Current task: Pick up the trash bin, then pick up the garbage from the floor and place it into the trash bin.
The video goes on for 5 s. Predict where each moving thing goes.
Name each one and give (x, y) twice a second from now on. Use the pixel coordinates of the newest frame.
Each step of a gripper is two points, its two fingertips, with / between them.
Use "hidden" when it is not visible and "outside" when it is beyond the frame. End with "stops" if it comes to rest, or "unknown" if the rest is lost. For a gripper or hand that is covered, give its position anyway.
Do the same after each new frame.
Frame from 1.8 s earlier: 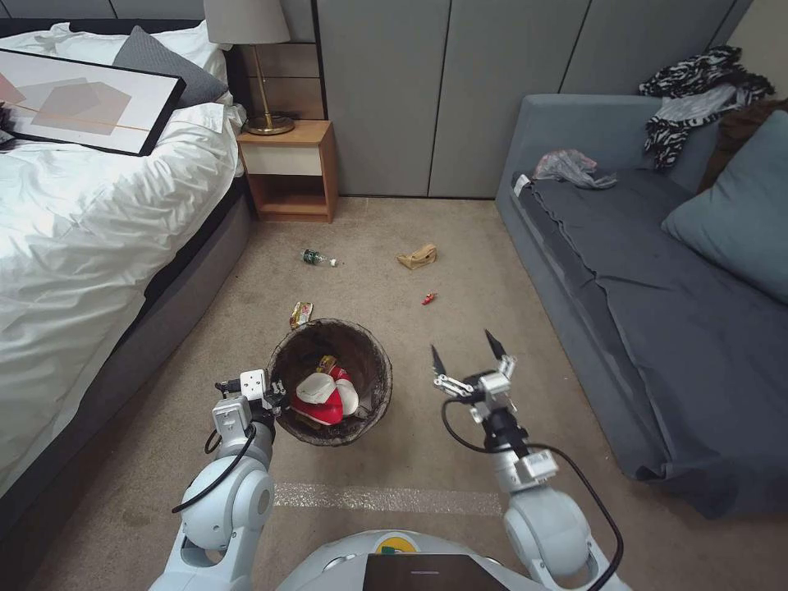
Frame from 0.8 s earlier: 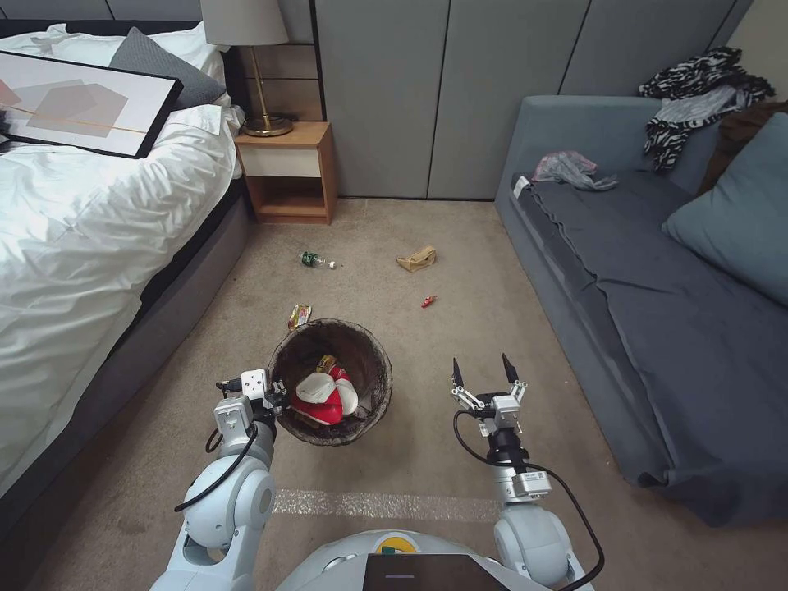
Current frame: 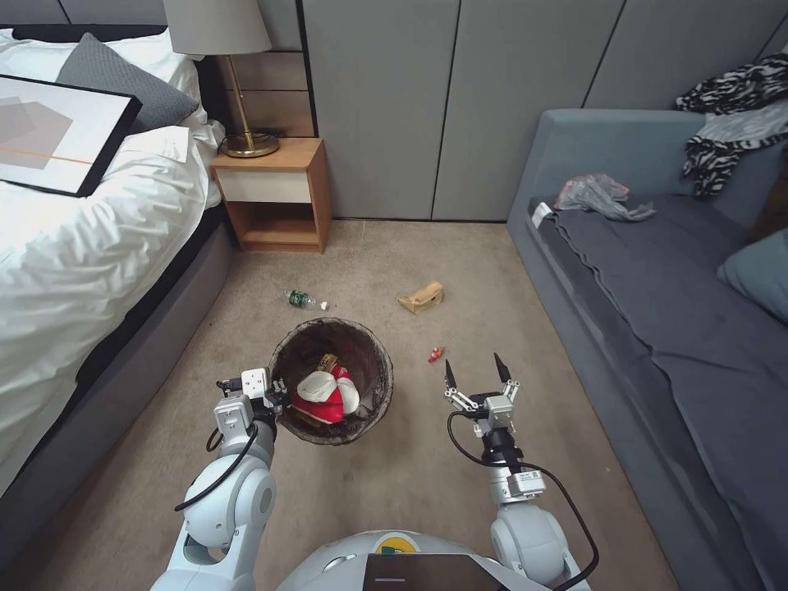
small red wrapper: (436, 355) (445, 417) (454, 467) stops
brown paper bag: (422, 298) (428, 341) (433, 374) stops
plastic bottle with green label: (305, 300) (297, 344) hidden hidden hidden hidden hidden hidden hidden hidden hidden
robot's right gripper: (492, 355)/(447, 361) (491, 354)/(445, 361) (491, 354)/(445, 361) (491, 354)/(445, 361) (491, 354)/(445, 361) (492, 355)/(444, 362) (486, 359)/(441, 364) (481, 374)/(437, 376) (469, 409)/(427, 411) (482, 495)/(437, 503) (494, 515)/(448, 524)

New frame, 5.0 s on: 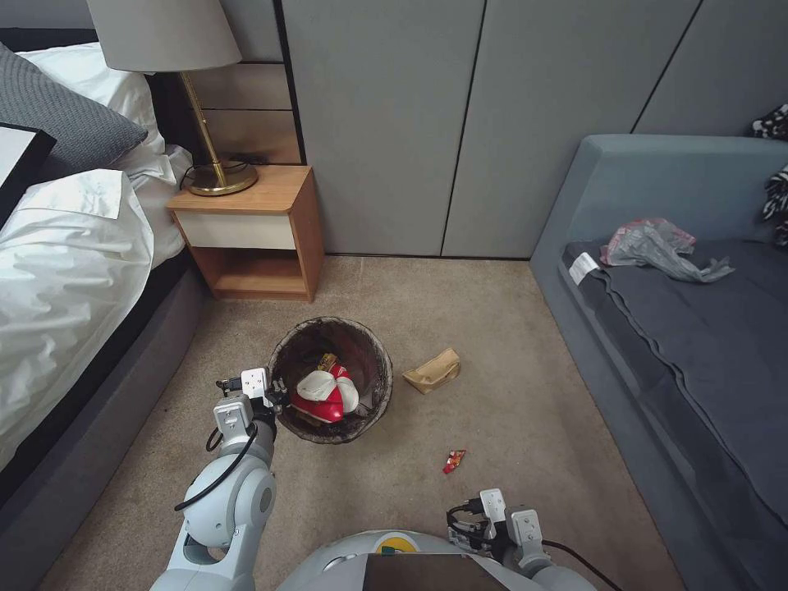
small red wrapper: (453, 462) (453, 462) (453, 462) (453, 462) (453, 462) (454, 461) (455, 458) (457, 456) (440, 405) (418, 341) (366, 367)
robot's right gripper: (494, 515)/(448, 524) (484, 467)/(440, 475) (484, 467)/(441, 473) (478, 465)/(437, 469) (471, 456)/(431, 458) (472, 460)/(433, 462) (468, 465)/(440, 466) (458, 463)/(452, 463) (455, 457)/(455, 458) (456, 440)/(456, 440) (363, 360)/(363, 360)

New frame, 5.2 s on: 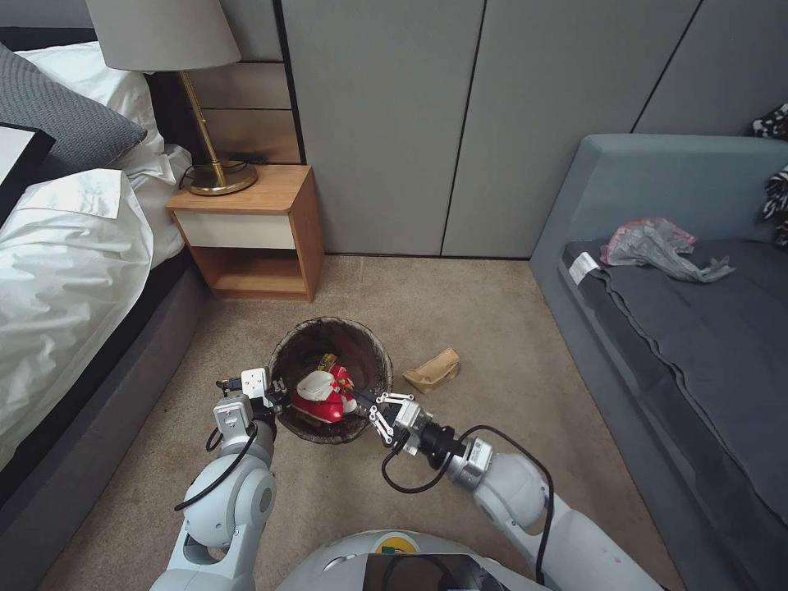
brown paper bag: (432, 371) (432, 371) (432, 371) (432, 371) (432, 371) (432, 380) (432, 400) stops
robot's right gripper: (348, 388)/(348, 388) (348, 382)/(338, 397) (368, 343)/(336, 380) (484, 323)/(431, 337) (500, 366)/(451, 372) (500, 360)/(453, 365) (489, 345)/(440, 357) (468, 368)/(427, 368) (453, 413)/(417, 410) (449, 401)/(415, 398) (448, 399)/(424, 396)

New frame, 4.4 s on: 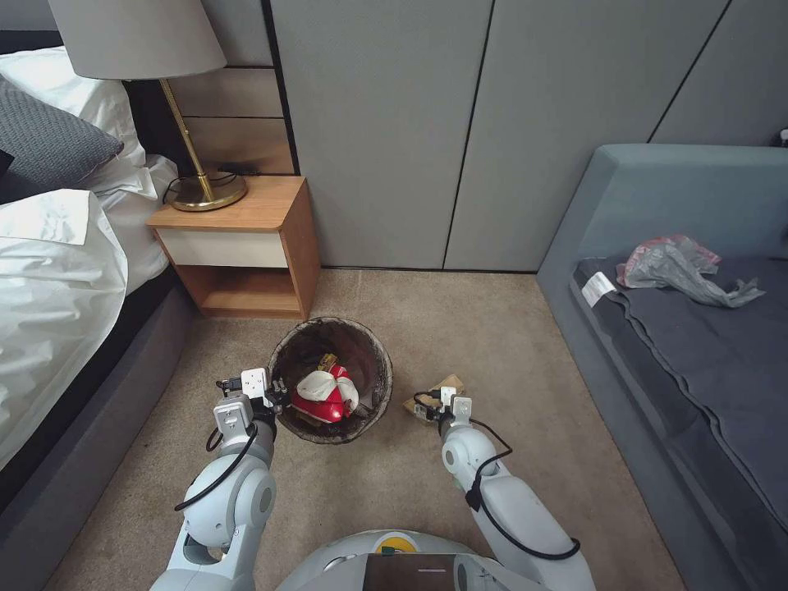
brown paper bag: (433, 399) (433, 397) (433, 395) (432, 393) (428, 334) (391, 271) (354, 311) (348, 361) (343, 384) stops
robot's right gripper: (451, 405)/(416, 402) (448, 400)/(421, 397) (445, 395)/(433, 394) (440, 393)/(440, 393) (443, 380)/(443, 380) (416, 247)/(416, 247) (366, 322)/(366, 322) (362, 359)/(362, 360) (354, 371)/(351, 372) (354, 362)/(329, 377) (358, 354)/(316, 382)

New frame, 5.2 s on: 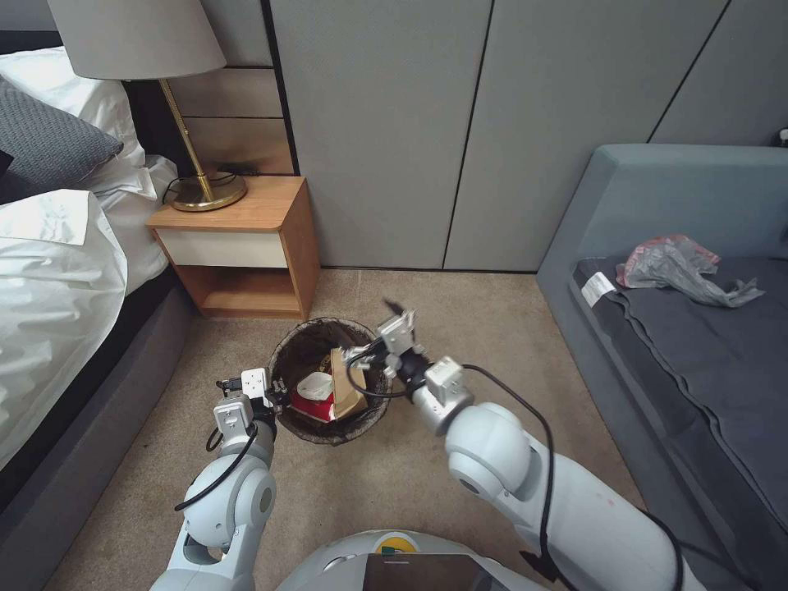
plastic bottle with green label: hidden hidden hidden hidden (372, 380) (404, 383) (431, 385) stops
robot's right gripper: (378, 309)/(332, 339) (501, 296)/(444, 306) (512, 316)/(459, 319) (509, 319)/(457, 322) (505, 317)/(454, 320) (503, 312)/(452, 316) (498, 312)/(448, 316) (478, 342)/(438, 351) (443, 352)/(413, 366) (439, 356)/(412, 373) (438, 364)/(417, 377)

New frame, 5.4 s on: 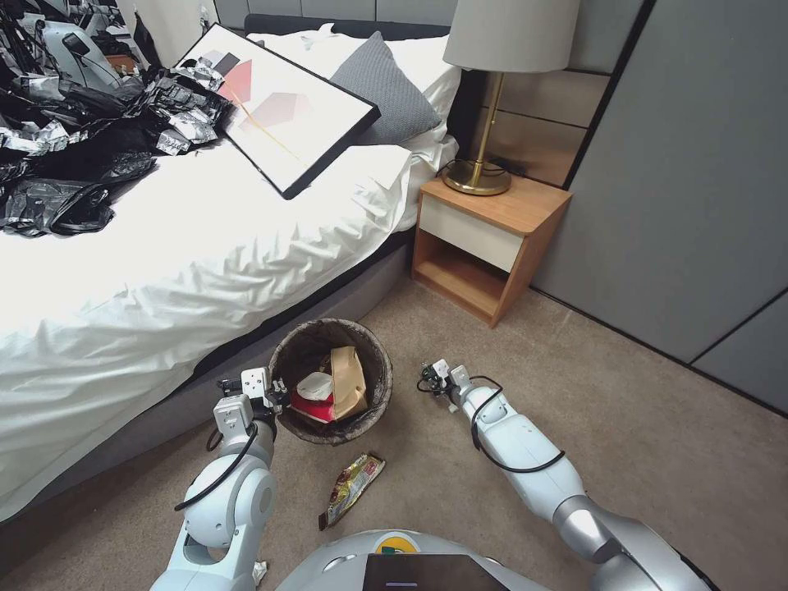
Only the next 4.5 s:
plastic bottle with green label: (437, 387) (430, 352) (388, 342) (337, 339) (328, 354) (319, 368) (313, 376) stops
robot's right gripper: (432, 369)/(423, 375) (429, 343)/(422, 347) (372, 261)/(361, 268) (329, 326)/(319, 336) (336, 328)/(315, 349) (347, 315)/(309, 352) (458, 275)/(405, 295) (494, 308)/(443, 317) stops

